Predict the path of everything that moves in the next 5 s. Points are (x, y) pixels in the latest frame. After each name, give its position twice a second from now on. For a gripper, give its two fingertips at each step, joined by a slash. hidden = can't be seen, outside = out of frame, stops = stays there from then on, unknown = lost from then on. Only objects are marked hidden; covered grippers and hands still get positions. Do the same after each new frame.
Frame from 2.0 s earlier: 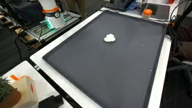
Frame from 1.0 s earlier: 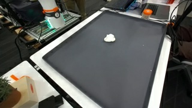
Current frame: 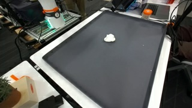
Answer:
gripper: (112, 11)/(122, 6) (118, 19)/(127, 13) (120, 28)/(129, 22) (117, 33)/(126, 27) (117, 35)/(125, 30) (117, 37)/(124, 32) (117, 40)/(125, 34) (121, 41)/(129, 35) (120, 34)/(129, 28) (117, 28)/(128, 22) (113, 38)/(124, 32)

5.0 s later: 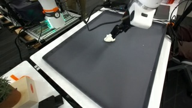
gripper: (113, 38)/(124, 32) (107, 42)/(117, 36) (100, 31)/(110, 25) (100, 32)/(110, 26) (98, 34)/(108, 28) (98, 31)/(108, 25) (97, 34)/(108, 28) (95, 36)/(106, 30) (96, 35)/(107, 29) (99, 33)/(109, 26) (100, 35)/(108, 27)

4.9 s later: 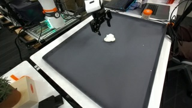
gripper: (100, 35)/(109, 27) (100, 35)/(109, 27) (102, 36)/(109, 26) (102, 36)/(109, 26) (102, 35)/(110, 25) (101, 30)/(109, 21) (102, 25)/(111, 17) (104, 31)/(110, 23) (107, 32)/(112, 25) (112, 20)/(117, 16) (111, 21)/(117, 19)

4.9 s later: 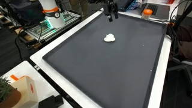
gripper: (112, 21)/(117, 19) (113, 19)/(118, 17) (114, 19)/(119, 18) (116, 23)/(121, 21) (116, 32)/(122, 28) (118, 34)/(125, 29) (118, 25)/(124, 19) (108, 21)/(114, 15) (108, 21)/(114, 15) (106, 23)/(111, 15) (98, 15)/(106, 7)

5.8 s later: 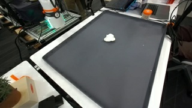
white dough lump: (109, 38) (109, 38) (109, 38) (110, 38) (110, 38) (110, 39) (109, 37) (107, 33) (104, 36) (104, 38) (104, 38)
gripper: (94, 16)/(103, 8) (97, 28)/(105, 20) (101, 36)/(109, 28) (103, 40)/(110, 34) (105, 41)/(110, 36) (107, 40)/(108, 39) (105, 38)/(107, 37) (101, 37)/(106, 33) (97, 40)/(103, 36) (100, 37)/(106, 32) (101, 19)/(108, 14)

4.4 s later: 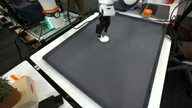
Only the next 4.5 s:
gripper: (100, 38)/(105, 33) (101, 24)/(109, 19) (98, 2)/outside (97, 1)/outside (95, 20)/(102, 16) (97, 29)/(103, 24) (98, 26)/(106, 22) (102, 9)/(115, 5) outside (103, 2)/outside

